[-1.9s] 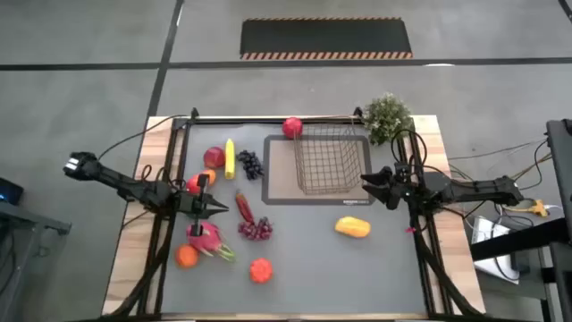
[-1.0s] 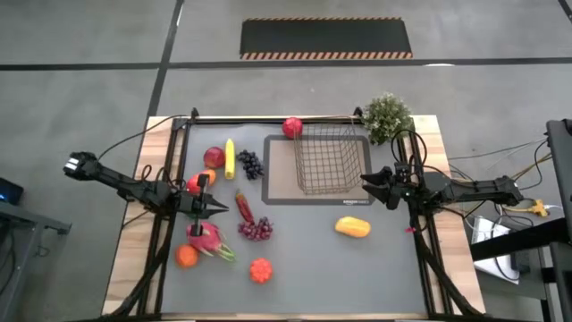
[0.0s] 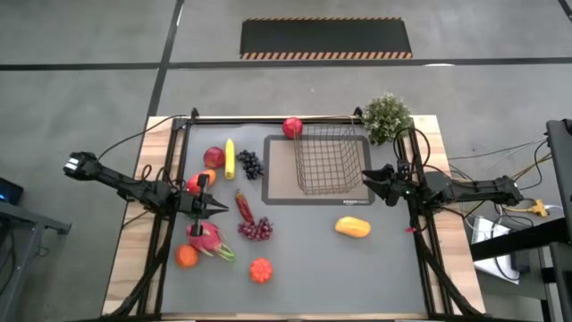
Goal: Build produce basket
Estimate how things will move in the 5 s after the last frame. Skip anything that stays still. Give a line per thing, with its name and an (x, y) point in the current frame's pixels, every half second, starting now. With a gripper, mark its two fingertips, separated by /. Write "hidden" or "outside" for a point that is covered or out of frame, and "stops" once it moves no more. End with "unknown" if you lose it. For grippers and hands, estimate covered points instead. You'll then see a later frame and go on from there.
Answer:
robot's left gripper: (231, 211)/(231, 212) (228, 206)/(228, 206) (205, 180)/(205, 181) (214, 178)/(214, 179) (260, 148)/(260, 148) (271, 129)/(271, 129) (267, 124)/(267, 124) (279, 116)/(279, 117) (279, 109)/(282, 122) (285, 116)/(286, 131) (290, 116)/(290, 131)
robot's right gripper: (358, 184)/(360, 176) (358, 184)/(360, 175) (368, 158)/(378, 151) (373, 154)/(381, 143) (378, 154)/(384, 143) (377, 161)/(380, 153) (374, 164)/(375, 159) stops

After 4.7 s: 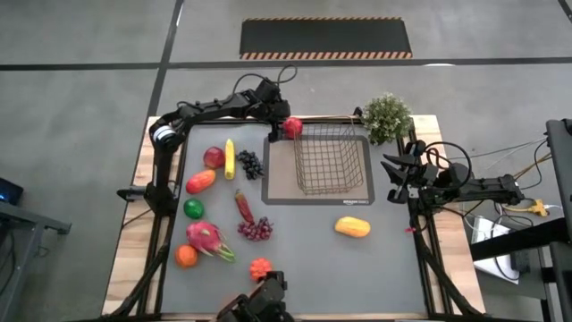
robot's left gripper: (288, 117)/(288, 132) (290, 116)/(291, 131) (289, 119)/(291, 133) (287, 117)/(291, 131) (287, 120)/(289, 130) (275, 120)/(278, 129) (281, 108)/(285, 123) (292, 116)/(290, 134) (294, 119)/(293, 136) (293, 120)/(292, 134) (284, 101)/(285, 115)

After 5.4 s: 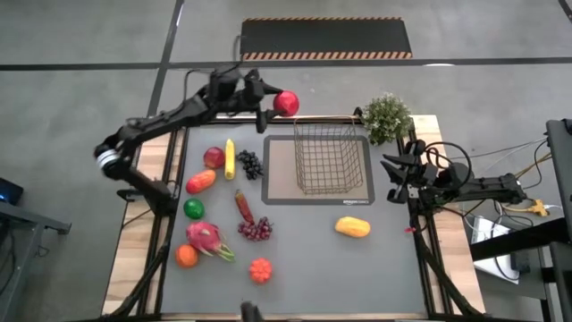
red apple: (286, 104) (276, 126) (286, 140) (297, 139) (297, 138) (298, 138) (297, 140) (297, 140) (302, 140) (316, 139) (328, 139)
robot's left gripper: (282, 93)/(285, 110) (268, 114)/(268, 132) (279, 128)/(275, 145) (291, 127)/(287, 141) (293, 129)/(288, 143) (293, 130)/(288, 144) (294, 133)/(289, 148) (294, 134)/(289, 148) (294, 130)/(289, 147) (289, 122)/(285, 138) (281, 119)/(273, 139)
robot's right gripper: (370, 165)/(372, 161) (356, 166)/(360, 153) (317, 168)/(325, 147) (301, 157)/(311, 136) (300, 151)/(310, 132) (300, 152)/(308, 135) (300, 154)/(308, 136) (300, 154)/(307, 138) (305, 152)/(312, 136) (320, 151)/(327, 136) (325, 146)/(332, 135)

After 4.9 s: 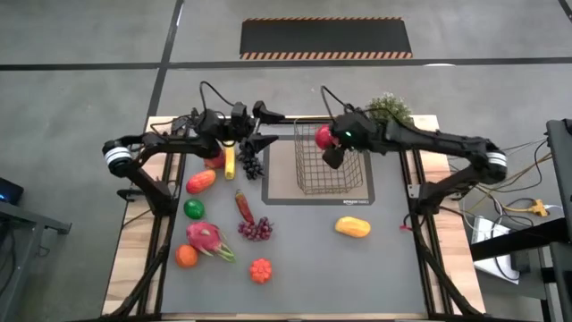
red apple: (328, 138) (326, 143) (326, 153) (327, 153) (328, 154) (329, 152) (329, 151) (327, 150) (331, 147) (333, 145) (334, 143)
robot's left gripper: (284, 118)/(278, 136) (260, 119)/(248, 144) (243, 117)/(230, 144) (244, 117)/(232, 144) (246, 118)/(233, 144) (246, 118)/(233, 145) (246, 118)/(233, 145) (246, 118)/(233, 145) (246, 118)/(233, 145) (257, 122)/(243, 146) (271, 148)/(258, 168)
robot's right gripper: (325, 144)/(333, 133) (322, 150)/(329, 140) (322, 157)/(328, 145) (320, 155)/(327, 142) (327, 157)/(329, 151) (326, 149)/(326, 149) (324, 139)/(324, 139) (328, 152)/(328, 152) (325, 142)/(325, 142) (324, 139)/(324, 139) (311, 156)/(311, 156)

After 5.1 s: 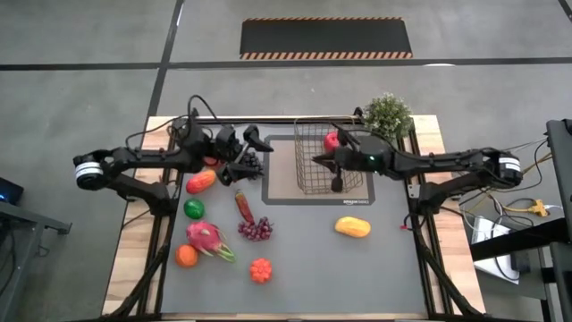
black grape bunch: (250, 165) (250, 165) (250, 165) (250, 165) (250, 165) (250, 165) (267, 157) (284, 150) (301, 142) (327, 132) (324, 133)
robot's left gripper: (273, 151)/(260, 171) (261, 159)/(269, 174) (252, 162)/(255, 182) (253, 160)/(255, 179) (252, 164)/(253, 173) (253, 169)/(253, 169) (256, 154)/(256, 154) (271, 140)/(271, 140) (298, 134)/(298, 134) (324, 124)/(324, 124) (324, 123)/(324, 123)
robot's right gripper: (312, 160)/(312, 159) (321, 164)/(321, 164) (320, 165)/(320, 165) (318, 168)/(318, 167) (317, 168)/(317, 168) (317, 168)/(317, 168) (318, 168)/(318, 168) (331, 168)/(331, 167) (345, 168)/(345, 168) stops

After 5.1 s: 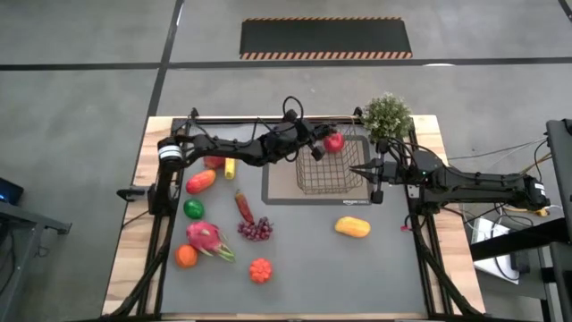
black grape bunch: (324, 133) (318, 133) (316, 136) (312, 139) stops
robot's left gripper: (322, 124)/(322, 124) (315, 123)/(315, 123) (315, 125)/(316, 126) (312, 121)/(316, 126) (309, 139)/(312, 146) (289, 184)/(289, 193) (278, 193)/(277, 202) (276, 200)/(275, 210) (269, 206)/(267, 215) stops
robot's right gripper: (349, 169)/(349, 169) (349, 169)/(349, 169) (349, 169)/(349, 169) (349, 169)/(349, 169) (351, 174)/(351, 173) (341, 200)/(341, 200) (345, 218)/(345, 217) (361, 227)/(361, 226) (357, 234)/(358, 221) (354, 234)/(356, 220) (351, 236)/(354, 222)

